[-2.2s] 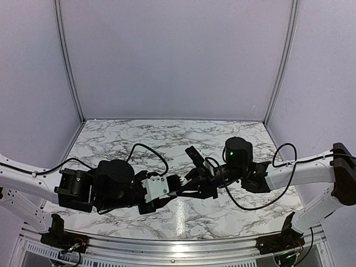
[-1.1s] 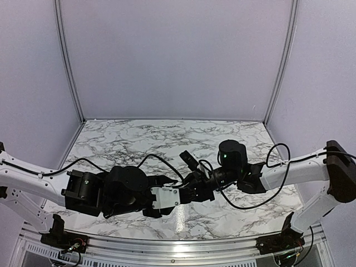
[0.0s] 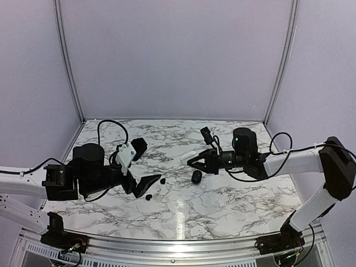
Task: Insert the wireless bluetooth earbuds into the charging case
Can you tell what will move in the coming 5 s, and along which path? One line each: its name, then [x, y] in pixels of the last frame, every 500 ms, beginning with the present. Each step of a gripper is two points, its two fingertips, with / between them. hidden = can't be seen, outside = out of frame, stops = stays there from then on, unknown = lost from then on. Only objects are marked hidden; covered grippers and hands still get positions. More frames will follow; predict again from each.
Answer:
white charging case: [189, 157] [205, 156] [209, 162] [209, 162] [209, 162] [209, 162] [209, 162] [209, 162] hidden hidden hidden
black charging case: [196, 177] [196, 177] [196, 177] [196, 177] [194, 177] [189, 177] [185, 175] [181, 170] [178, 170] [176, 174] [174, 175]
robot's left gripper: [143, 153]/[160, 176] [140, 158]/[159, 172] [158, 163]/[175, 175] [181, 167]/[195, 177] [191, 175]/[202, 182] [190, 175]/[198, 179] [177, 173]/[184, 179] [174, 165]/[181, 174] [172, 168]/[178, 179] [171, 172]/[176, 183] [168, 172]/[174, 183]
robot's right gripper: [189, 162]/[190, 160] [206, 157]/[209, 158] [208, 158]/[215, 159] [215, 147]/[224, 148] [219, 146]/[228, 146] [219, 147]/[228, 147] [212, 157]/[218, 156] [198, 164]/[198, 161] [187, 174]/[186, 171] [180, 177]/[179, 175] [177, 177]/[176, 175]

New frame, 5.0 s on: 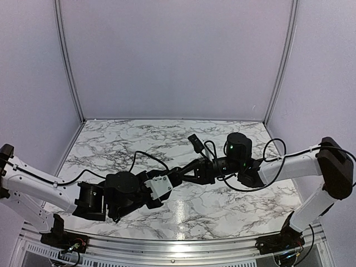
black charging case: [174, 175] [175, 174] [175, 173] [175, 174] [175, 174] [175, 176] [175, 178] [175, 180] [174, 182] stops
robot's left gripper: [168, 172]/[174, 183] [168, 171]/[174, 182] [168, 170]/[175, 182] [169, 171]/[175, 182] [169, 171]/[175, 183] [156, 164]/[170, 189] [158, 168]/[165, 182] [167, 175]/[173, 188] [162, 167]/[169, 177] [154, 159]/[162, 170] [170, 181]/[173, 191]
robot's right gripper: [177, 177]/[177, 175] [175, 179]/[174, 176] [175, 179]/[174, 177] [174, 178]/[174, 176] [174, 178]/[174, 176] [174, 180]/[173, 178] [178, 183]/[177, 179] [177, 190]/[175, 185] stops

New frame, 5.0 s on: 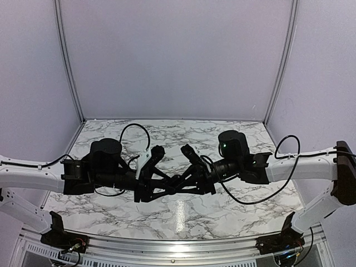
robot's left gripper: [171, 181]/[173, 191] [172, 187]/[174, 194] [171, 189]/[172, 194] [169, 186]/[170, 191] [170, 184]/[171, 189] stops
robot's right gripper: [176, 190]/[175, 185] [176, 192]/[175, 187] [176, 192]/[175, 186] [177, 189]/[174, 179] [177, 184]/[174, 178] [177, 185]/[174, 177] [176, 187]/[173, 181] stops

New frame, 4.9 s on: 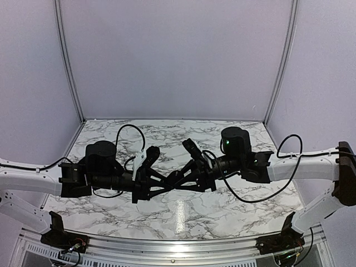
black charging case: [174, 180] [173, 182] [172, 181] [172, 180] [172, 178] [171, 178] [171, 178] [170, 179] [173, 177] [181, 173] [186, 166]
robot's left gripper: [169, 183]/[171, 188] [169, 185]/[170, 190] [168, 182]/[171, 191] [165, 177]/[169, 186] [163, 174]/[167, 183] [163, 174]/[167, 183] [162, 174]/[166, 183] [161, 173]/[164, 182] [158, 169]/[162, 178] [150, 166]/[155, 175] [141, 175]/[147, 178]
robot's right gripper: [175, 187]/[174, 180] [175, 187]/[174, 181] [175, 187]/[174, 182] [175, 185]/[173, 180] [174, 183]/[173, 178] [173, 183]/[173, 178] [173, 183]/[172, 178] [174, 184]/[172, 179] [175, 187]/[173, 182] [186, 179]/[184, 174] [192, 171]/[190, 166]

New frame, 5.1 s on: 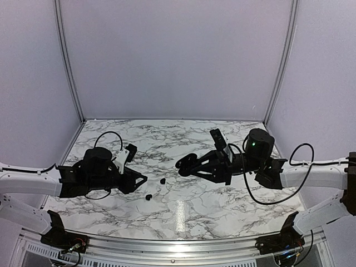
black charging case: [187, 165] [191, 172] [193, 178] [191, 180] [190, 181] [190, 181] [190, 181] [190, 182] [186, 183] [179, 183] [175, 185]
black earbud: [149, 197] [149, 197] [149, 197] [149, 197] [149, 197] [149, 197] [149, 197] [150, 198] [149, 191] [153, 178] hidden
robot's left gripper: [140, 175]/[146, 178] [137, 179]/[143, 182] [137, 181]/[142, 183] [139, 187]/[143, 189] [142, 186]/[146, 188] [145, 192]/[148, 194] [148, 194]/[151, 196] [151, 196]/[152, 197] [146, 185]/[146, 185] [149, 174]/[149, 175] [168, 183]/[169, 184]
robot's right gripper: [192, 171]/[191, 166] [198, 176]/[196, 169] [199, 187]/[196, 179] [197, 189]/[195, 181] [196, 190]/[193, 182] [195, 190]/[193, 182] [195, 190]/[193, 182] [195, 190]/[193, 182] [191, 192]/[189, 185] [184, 191]/[182, 184] [180, 193]/[178, 187]

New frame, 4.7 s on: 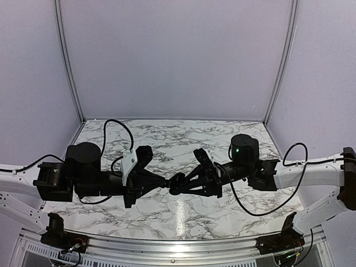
black earbud: [166, 184] hidden hidden hidden [173, 186] hidden hidden hidden hidden hidden hidden
robot's left gripper: [164, 181]/[164, 182] [171, 182]/[171, 183] [177, 182]/[177, 183] [180, 182]/[180, 184] [174, 173]/[177, 181] [172, 179]/[174, 182] [172, 181]/[174, 185] [171, 181]/[174, 186] [172, 183]/[173, 187] [172, 185]/[172, 185] [173, 186]/[173, 186]
robot's right gripper: [182, 191]/[180, 184] [179, 194]/[177, 187] [178, 193]/[176, 187] [178, 193]/[176, 186] [180, 191]/[178, 185] [178, 188]/[177, 182] [177, 192]/[176, 186] [177, 193]/[176, 187] stops

